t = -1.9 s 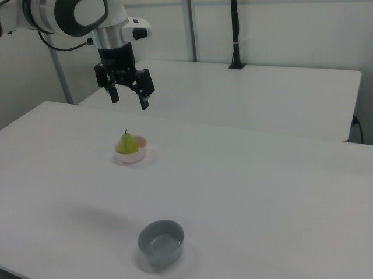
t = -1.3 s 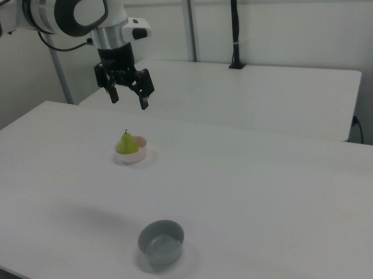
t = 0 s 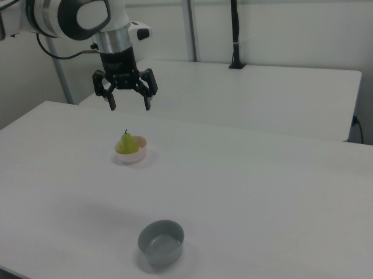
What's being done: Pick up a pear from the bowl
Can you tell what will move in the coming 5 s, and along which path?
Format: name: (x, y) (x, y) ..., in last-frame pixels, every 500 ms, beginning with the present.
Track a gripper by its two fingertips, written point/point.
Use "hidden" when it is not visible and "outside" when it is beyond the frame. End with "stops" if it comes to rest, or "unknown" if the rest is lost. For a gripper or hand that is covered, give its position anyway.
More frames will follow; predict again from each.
green pear: (128, 145) (128, 145) (128, 145) (128, 145) (128, 145) (128, 145) (128, 146) (128, 145) (130, 142) (128, 134) (124, 125)
gripper: (148, 109)/(116, 109) (148, 118)/(116, 119) (136, 119)/(109, 118) (129, 125)/(106, 122) (130, 135)/(109, 131) (132, 141)/(112, 136) (135, 144)/(115, 140) (135, 145)/(123, 142) (136, 144)/(124, 141) (138, 126)/(126, 123) (136, 120)/(123, 117)

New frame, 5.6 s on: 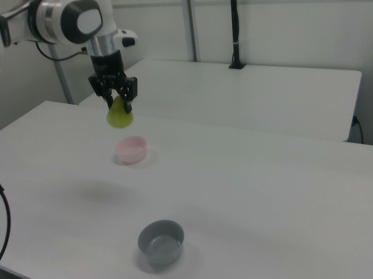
green pear: (119, 113) (125, 109) (141, 116) (167, 134) (193, 152) (204, 163) (206, 167) (207, 172) stops
gripper: (129, 111)/(113, 109) (128, 102)/(111, 100) (155, 109)/(137, 107) (182, 128)/(165, 126) (204, 146)/(188, 145) (214, 167)/(199, 164) (217, 170)/(199, 166) (218, 157)/(193, 151) (197, 138)/(170, 132) (156, 124)/(132, 115) (146, 113)/(121, 106)

